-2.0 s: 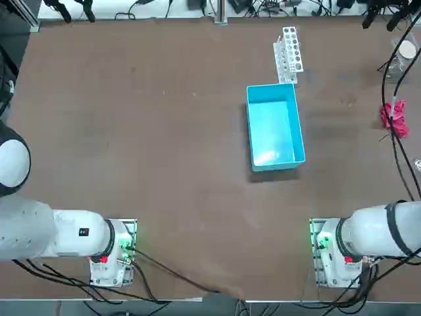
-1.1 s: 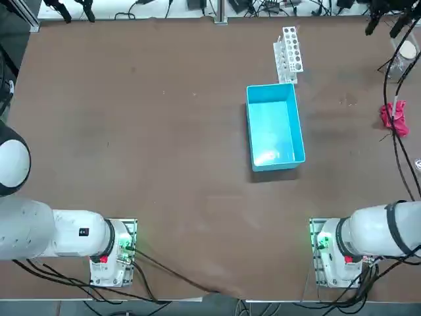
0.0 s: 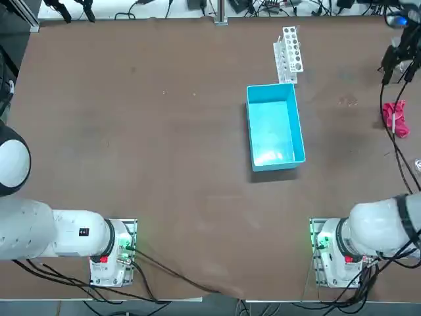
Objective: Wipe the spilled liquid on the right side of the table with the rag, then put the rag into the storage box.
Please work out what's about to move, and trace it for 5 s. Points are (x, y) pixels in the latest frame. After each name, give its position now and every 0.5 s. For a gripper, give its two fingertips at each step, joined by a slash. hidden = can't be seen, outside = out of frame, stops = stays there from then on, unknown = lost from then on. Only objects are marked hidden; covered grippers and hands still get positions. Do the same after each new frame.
pink rag: (395, 118) (395, 118) (395, 118) (395, 119) (395, 119) (395, 119) (395, 119) (389, 117) (365, 111) (341, 106) (324, 102)
right gripper: (385, 84)/(407, 82) (388, 101)/(407, 94) (388, 117)/(403, 109) (388, 118)/(399, 112) (388, 119)/(394, 115) (390, 116)/(393, 114) (392, 111)/(396, 109) (387, 104)/(390, 103) (356, 93)/(359, 93) (325, 83)/(329, 84) (310, 75)/(314, 76)

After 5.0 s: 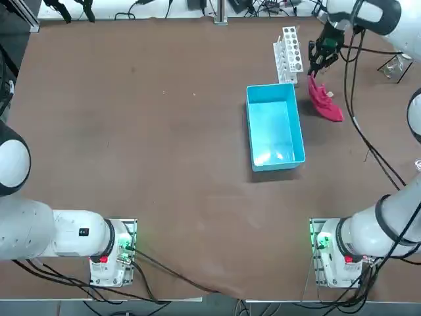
pink rag: (324, 102) (322, 105) (325, 103) (343, 101) (363, 101) (383, 104) (386, 105) (370, 101) (355, 98) (341, 98) (327, 98)
right gripper: (310, 75)/(314, 76) (322, 81)/(327, 82) (344, 88)/(349, 90) (369, 93)/(374, 94) (397, 97)/(401, 98) (419, 99)/(420, 100) outside outside (330, 84)/(335, 84) (317, 82)/(321, 82) (304, 79)/(308, 80)

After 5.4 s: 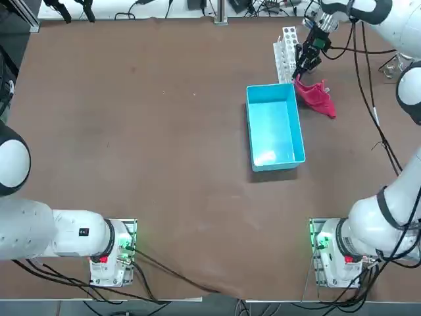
pink rag: (316, 98) (319, 99) (326, 99) (344, 99) (363, 103) (383, 107) (389, 106) (387, 102) (371, 90) (351, 77) (353, 67)
right gripper: (294, 77)/(298, 78) (316, 82)/(321, 82) (341, 87)/(345, 87) (374, 93)/(378, 92) (400, 97)/(403, 96) (419, 100)/(420, 100) outside (408, 72)/(412, 72) (392, 58)/(396, 58) (384, 37)/(389, 38) (386, 25)/(393, 28)

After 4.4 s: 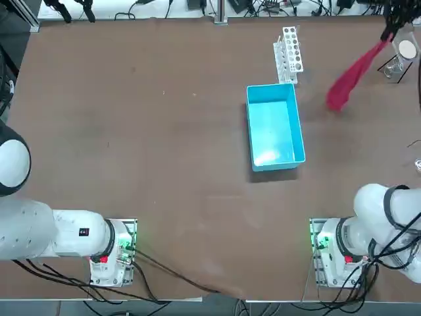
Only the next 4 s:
pink rag: (351, 79) (353, 70) (371, 65) (332, 64) (304, 70) (292, 89) (281, 109) (268, 134) (269, 135)
right gripper: (383, 40)/(388, 40) (385, 28)/(392, 30) (386, 23)/(393, 25) (355, 23)/(362, 25) (319, 33)/(325, 36) (305, 56)/(310, 58) (295, 71)/(301, 74) (292, 67)/(309, 74) (312, 44)/(335, 51)

